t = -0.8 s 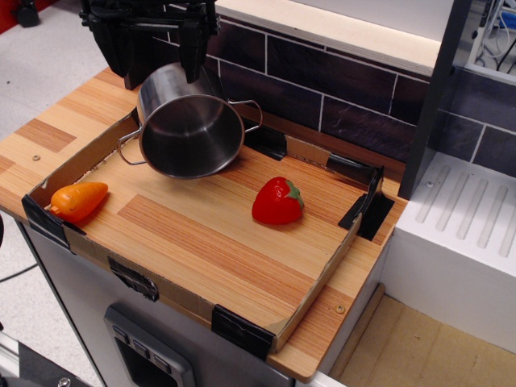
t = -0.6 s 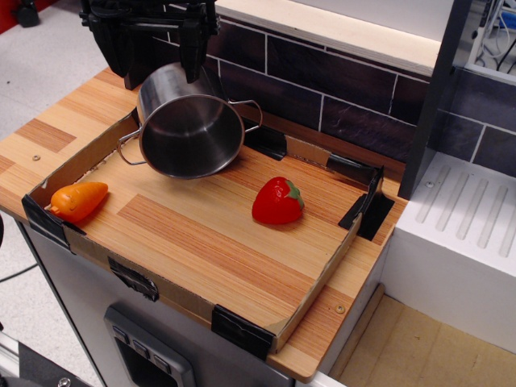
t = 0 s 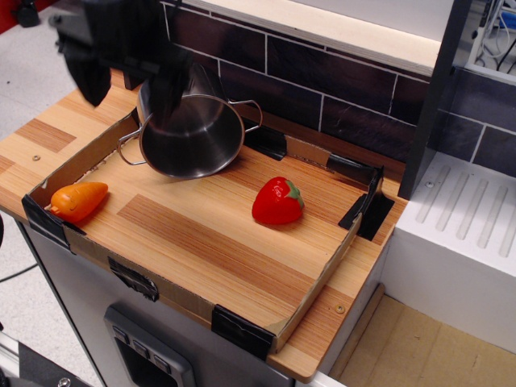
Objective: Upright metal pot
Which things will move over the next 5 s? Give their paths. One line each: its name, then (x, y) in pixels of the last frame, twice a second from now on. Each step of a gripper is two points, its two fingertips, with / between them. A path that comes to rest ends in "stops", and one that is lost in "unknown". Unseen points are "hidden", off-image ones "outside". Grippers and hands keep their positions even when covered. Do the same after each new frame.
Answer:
metal pot: (189, 125) (189, 125) (189, 125) (189, 125) (189, 124) (191, 123) (184, 117) (171, 116) (166, 120) (164, 129) (167, 128)
black robot gripper: (94, 105)/(160, 123) (94, 122)/(159, 152) (104, 128)/(168, 161) (115, 124)/(179, 157) (130, 116)/(177, 140) (137, 118)/(164, 131) (127, 122)/(141, 127) (112, 121)/(127, 123) (108, 121)/(123, 122) (105, 109)/(133, 108) (106, 73)/(156, 71)

